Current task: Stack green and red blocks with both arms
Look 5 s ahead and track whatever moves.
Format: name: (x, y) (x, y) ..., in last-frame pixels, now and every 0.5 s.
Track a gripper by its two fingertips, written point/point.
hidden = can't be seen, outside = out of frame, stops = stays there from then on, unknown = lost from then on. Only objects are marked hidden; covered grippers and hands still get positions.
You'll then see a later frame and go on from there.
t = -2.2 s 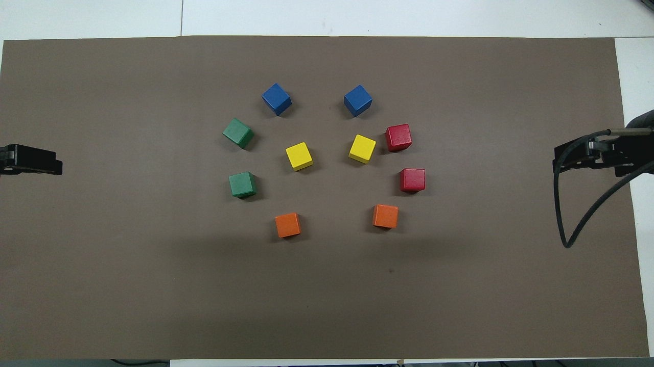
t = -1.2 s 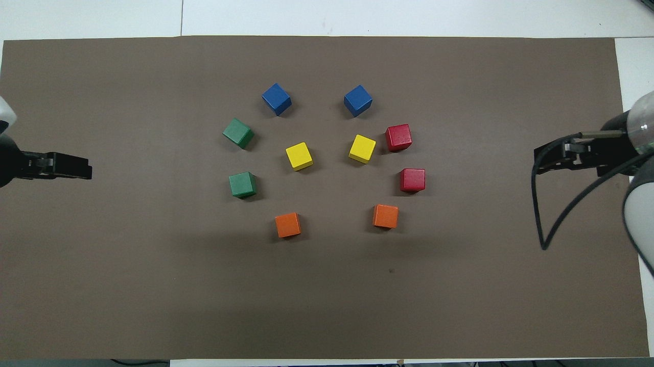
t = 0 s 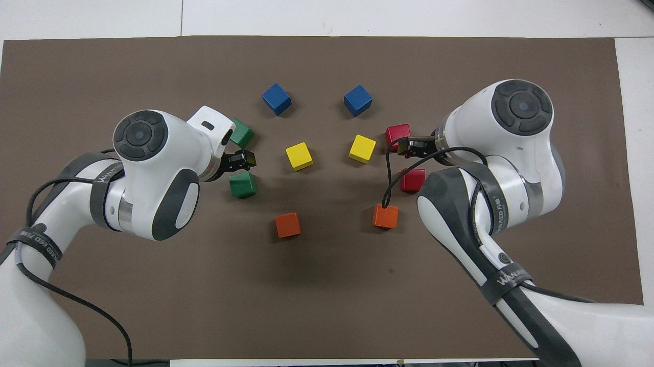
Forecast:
green block: (242, 185) (242, 185) (242, 185) (245, 183) (189, 168) (98, 172) (80, 184) (83, 190) (87, 191) stops
red block: (412, 180) (412, 180) (412, 180) (412, 180) (412, 180) (418, 180) (487, 163) (520, 155) (513, 157) stops
robot's left gripper: (244, 163)/(207, 172) (262, 172)/(228, 183) (263, 178)/(232, 188) (256, 178)/(237, 184) (216, 164)/(195, 169) (99, 168)/(75, 171) (85, 185)/(62, 186) (90, 188)/(68, 188) (96, 191)/(75, 191) (101, 191)/(72, 191) (81, 156)/(40, 154)
robot's right gripper: (450, 156)/(410, 152) (446, 168)/(409, 165) (444, 175)/(408, 172) (441, 177)/(405, 173) (436, 178)/(400, 174) (425, 179)/(405, 177) (517, 149)/(495, 151) (530, 152)/(509, 154) (520, 154)/(500, 156) stops

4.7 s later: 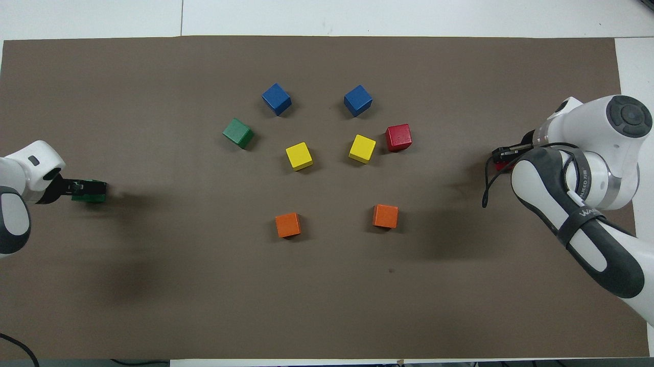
green block: (238, 133) (238, 133) (238, 133) (238, 133) (238, 133) (239, 134) (236, 134) (212, 131) (135, 143) (57, 169) (62, 180)
red block: (399, 138) (399, 138) (399, 138) (399, 138) (399, 138) (399, 138) (399, 138) (399, 138) (399, 138) hidden (475, 129)
robot's left gripper: (98, 186)/(61, 186) (107, 136)/(65, 139) (195, 109)/(164, 135) (218, 94)/(200, 127) (231, 99)/(213, 131) (240, 113)/(224, 141) (237, 118)/(228, 136) (194, 114)/(175, 127) (92, 135)/(66, 140) (64, 160)/(39, 163) (78, 171)/(55, 172)
robot's right gripper: (517, 155)/(497, 158) (517, 156)/(497, 159) (520, 155)/(493, 158) (533, 151)/(497, 156) (517, 116)/(473, 122) (446, 110)/(405, 113) (435, 107)/(396, 109) (424, 123)/(388, 126) (418, 131)/(383, 134) (412, 140)/(392, 143) (467, 125)/(442, 127)

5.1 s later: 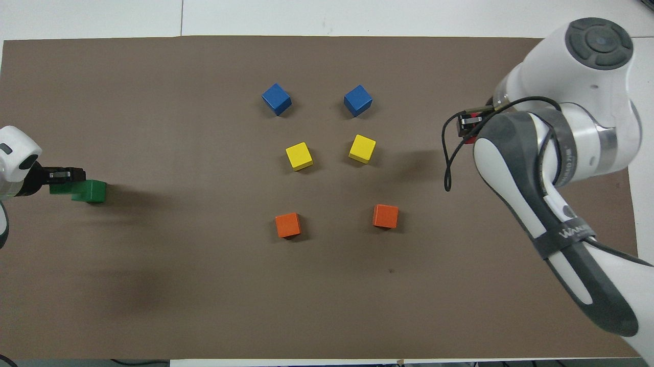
red block: (475, 129) (530, 144) (539, 153) (531, 152) (527, 152) (524, 151) stops
robot's left gripper: (77, 173)/(54, 175) (79, 177)/(56, 178) (82, 179)/(60, 180) (83, 179)/(60, 181) (87, 178)/(48, 181) (61, 157)/(18, 160) (41, 150)/outside (36, 157)/outside (40, 154)/outside (37, 152)/outside (49, 152)/outside
robot's right gripper: (490, 131)/(465, 133) (553, 153)/(529, 155) (545, 158)/(522, 161) (539, 156)/(516, 158) (534, 157)/(512, 159) (533, 156)/(511, 157) stops

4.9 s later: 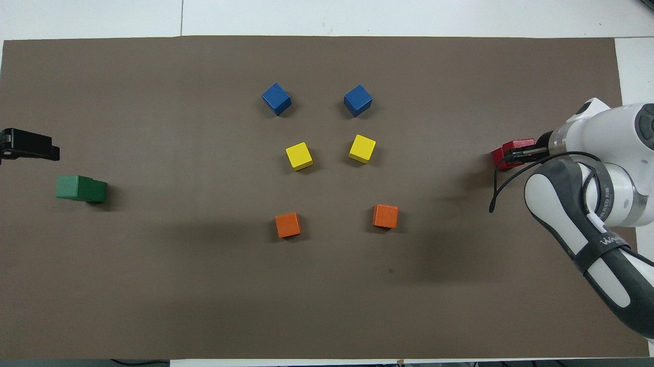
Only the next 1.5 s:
robot's right gripper: (531, 155)/(509, 157) (537, 154)/(505, 157) (537, 154)/(499, 156) (567, 154)/(520, 157)

